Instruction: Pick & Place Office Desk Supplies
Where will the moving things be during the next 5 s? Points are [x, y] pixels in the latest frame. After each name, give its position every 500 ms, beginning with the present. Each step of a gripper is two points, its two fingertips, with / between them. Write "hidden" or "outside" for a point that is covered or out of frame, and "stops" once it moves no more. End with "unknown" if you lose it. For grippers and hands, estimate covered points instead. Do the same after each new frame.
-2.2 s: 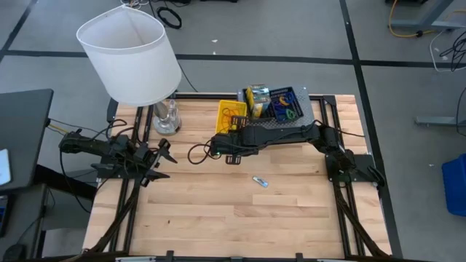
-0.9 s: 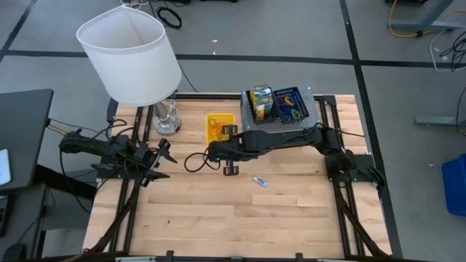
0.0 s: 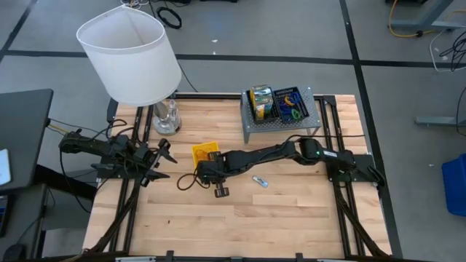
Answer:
yellow basket with rubber bands: [207, 159] [201, 159] [200, 160] [200, 160] [200, 160] [200, 160] [200, 160] [199, 160] [201, 156] [212, 141] [226, 123]
robot's left gripper: [178, 163]/[170, 177] [177, 163]/[170, 176] [171, 173]/[158, 183] [170, 161]/[158, 170] [173, 156]/[163, 167] [188, 169]/[185, 180] [198, 176]/[197, 189] [200, 172]/[201, 184] [199, 172]/[199, 174] [215, 159]/[215, 159] [227, 139]/[227, 139]
robot's right gripper: [213, 177]/[213, 177] [208, 181]/[208, 180] [207, 181]/[206, 179] [206, 179]/[205, 173] [199, 178]/[197, 170] [231, 180]/[230, 172] [239, 187]/[239, 177] [209, 232]/[205, 223] [241, 205]/[240, 197] [263, 191]/[264, 183] [275, 192]/[276, 183]

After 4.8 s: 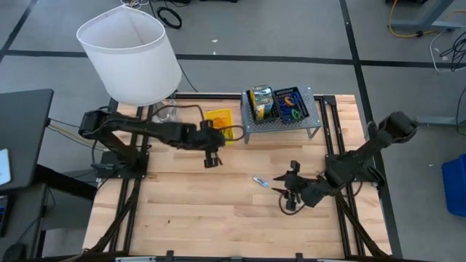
yellow basket with rubber bands: [219, 127] [233, 117] [237, 111] [240, 111] [243, 108] [247, 110] [251, 111] [253, 111] stops
black basket with printed box: [263, 105] [263, 105] [264, 105] [266, 104] [269, 104] [273, 104] [276, 104] [279, 103] stops
dark basket with colorful clips: [291, 105] [291, 105] [292, 105] [293, 105] [295, 105] [299, 104] [303, 104] [305, 104] stops
robot's left gripper: [221, 145]/[221, 145] [233, 134]/[233, 134] [237, 128]/[237, 128] [242, 129]/[242, 129] [244, 126]/[244, 126] [248, 129]/[248, 129] [251, 128]/[251, 129] [252, 128]/[252, 128] [255, 127]/[255, 128] [255, 125]/[254, 130] [260, 120]/[259, 131]
robot's right gripper: [271, 188]/[272, 179] [277, 196]/[277, 187] stops

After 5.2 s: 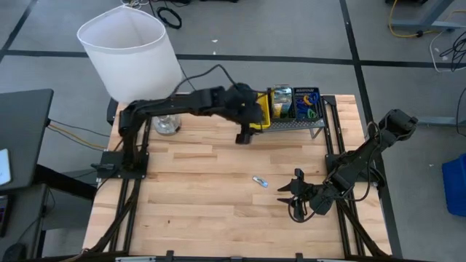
robot's left gripper: [264, 120]/[261, 132] [272, 155]/[265, 167] [249, 202]/[238, 216] [221, 189]/[216, 203] [192, 171]/[189, 183] [190, 168]/[189, 179] [195, 150]/[195, 159] [197, 152]/[196, 160] [197, 151]/[196, 160] [196, 156]/[194, 165] [190, 155]/[188, 163]
robot's right gripper: [277, 199]/[278, 191] [277, 199]/[278, 191] [277, 200]/[277, 191] [275, 206]/[274, 196] [298, 201]/[295, 190] [299, 189]/[296, 179] [285, 164]/[283, 154] [281, 166]/[280, 158] [281, 168]/[280, 161] [287, 174]/[284, 165] [298, 167]/[296, 158]

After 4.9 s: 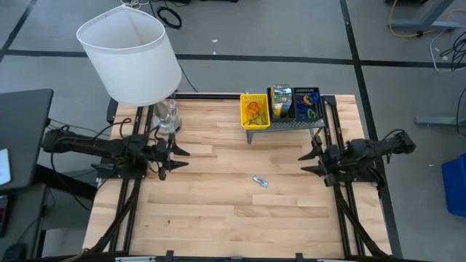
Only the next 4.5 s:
robot's right gripper: [300, 169]/[297, 161] [300, 180]/[296, 171] [296, 176]/[293, 168] stops

